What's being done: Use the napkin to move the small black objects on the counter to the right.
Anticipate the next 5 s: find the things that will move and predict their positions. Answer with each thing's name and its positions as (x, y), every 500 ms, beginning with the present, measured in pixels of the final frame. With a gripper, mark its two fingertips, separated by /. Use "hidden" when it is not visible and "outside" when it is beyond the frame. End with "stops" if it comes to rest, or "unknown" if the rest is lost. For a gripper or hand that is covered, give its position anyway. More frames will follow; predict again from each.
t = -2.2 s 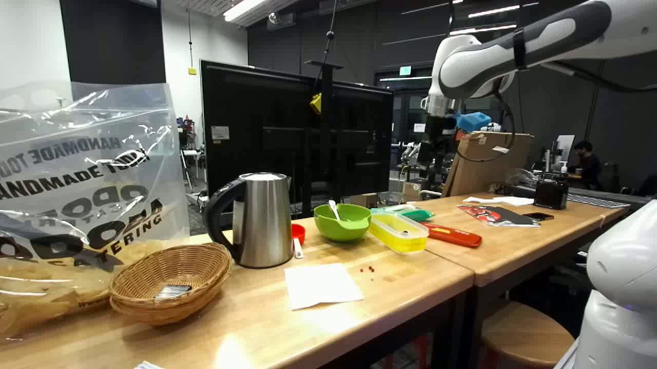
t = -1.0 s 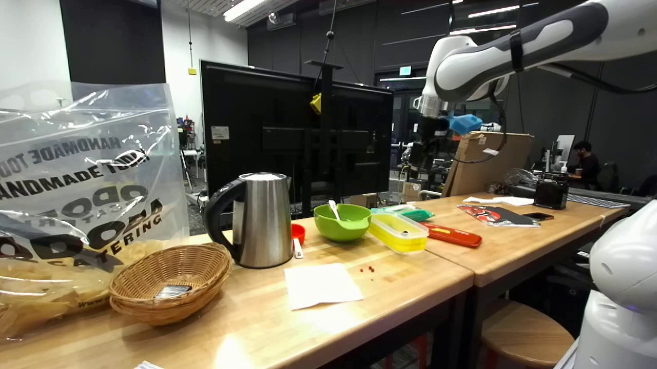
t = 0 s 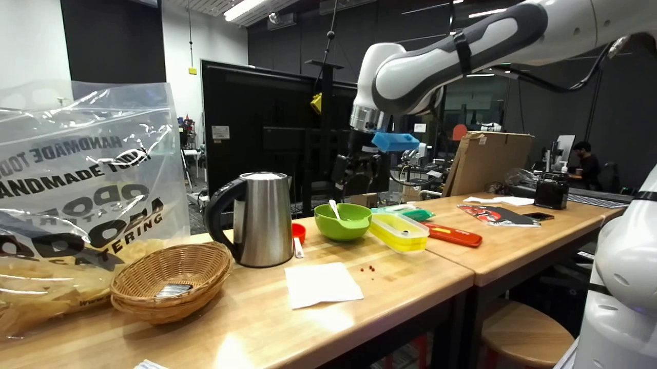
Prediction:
gripper: (362, 192)/(341, 197) (363, 192)/(341, 197) (350, 210)/(328, 215) (341, 237)/(317, 241) (352, 257)/(327, 263) (360, 265)/(334, 274) (362, 261)/(336, 272) (354, 255)/(328, 264) (348, 258)/(324, 268) (345, 261)/(321, 272) (344, 264)/(321, 275)

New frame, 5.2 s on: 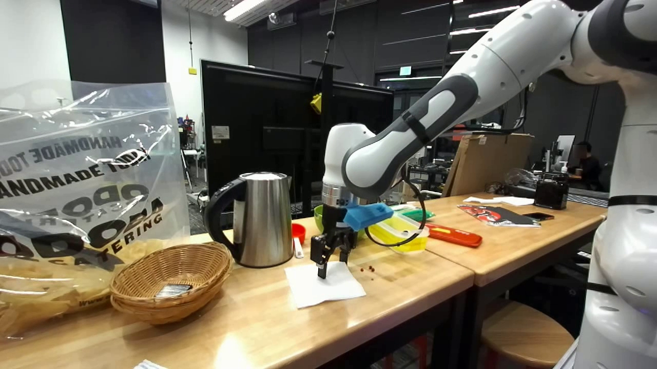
white paper napkin: (324, 283) (329, 279) (334, 275) (343, 276) (353, 277) (368, 274) (380, 273) (390, 270) (398, 269) (410, 267) (423, 264)
gripper: (341, 266)/(322, 275) (333, 267)/(328, 270) (331, 269)/(330, 269) (337, 270)/(337, 270) (351, 271)/(350, 271) (368, 268)/(368, 268) (380, 267)/(380, 267) (390, 266)/(389, 266) (399, 265)/(398, 265) (411, 262)/(411, 262) (420, 258)/(419, 258)

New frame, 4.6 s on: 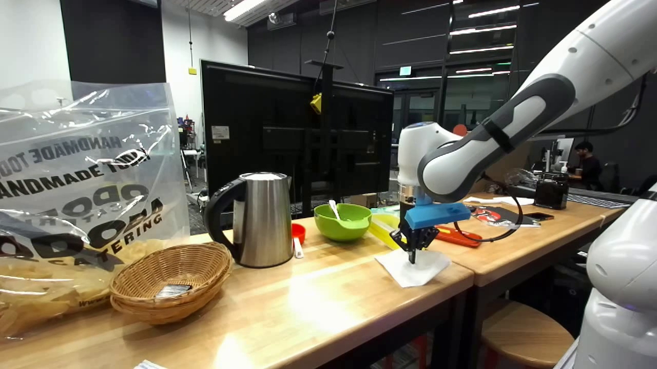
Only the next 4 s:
white paper napkin: (413, 266) (423, 264) (422, 264) (408, 264) (392, 263) (382, 263) (374, 266) stops
gripper: (413, 261)/(413, 261) (420, 257)/(420, 257) (419, 256)/(419, 257) (409, 257)/(409, 257) (393, 256)/(393, 256) (383, 255)/(382, 255) (382, 255)/(373, 257) (387, 244)/(363, 250) (383, 221)/(354, 228)

